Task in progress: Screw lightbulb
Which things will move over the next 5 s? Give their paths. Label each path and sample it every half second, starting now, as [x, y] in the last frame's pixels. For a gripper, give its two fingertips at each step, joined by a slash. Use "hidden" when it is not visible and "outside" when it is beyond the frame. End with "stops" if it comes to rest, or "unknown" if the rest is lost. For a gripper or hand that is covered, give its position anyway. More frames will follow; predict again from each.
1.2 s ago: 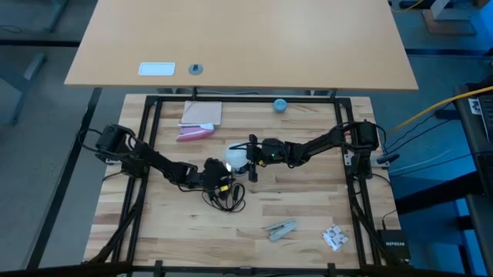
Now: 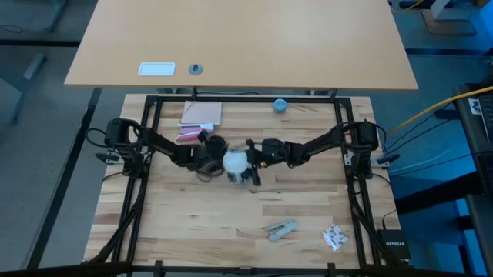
white lightbulb: [236, 162] [236, 162] [236, 151] [240, 151] [243, 152] [245, 151] [242, 154] stops
robot's left gripper: [225, 141]/[230, 145] [225, 135]/[229, 140] [211, 131]/[215, 136] [209, 138]/[213, 143] [209, 138]/[213, 144] [209, 138]/[213, 144] [205, 129]/[209, 134] [174, 131]/[177, 136] [186, 138]/[188, 144] [190, 143]/[192, 149] [190, 143]/[192, 149]
robot's right gripper: [233, 171]/[233, 163] [233, 170]/[232, 163] [230, 157]/[231, 149] [243, 152]/[244, 146] [250, 157]/[252, 151] [249, 160]/[252, 149] [246, 154]/[248, 140] [281, 139]/[284, 121] [303, 143]/[308, 125] [293, 159]/[297, 142] [296, 158]/[300, 143]

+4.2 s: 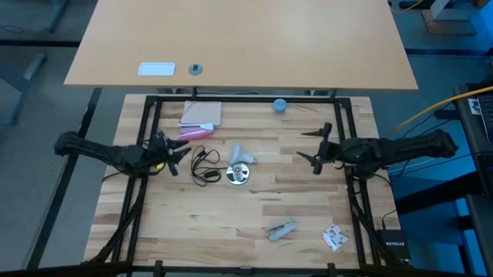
robot's left gripper: [189, 142]/[191, 147] [190, 143]/[192, 149] [190, 143]/[192, 149] [186, 138]/[188, 143] [183, 130]/[186, 135] stops
robot's right gripper: [297, 151]/[301, 134] [293, 161]/[297, 144] [300, 151]/[307, 137] [298, 161]/[302, 147] [297, 167]/[299, 152] [297, 167]/[299, 152] [299, 156]/[304, 141] [303, 151]/[309, 136] stops

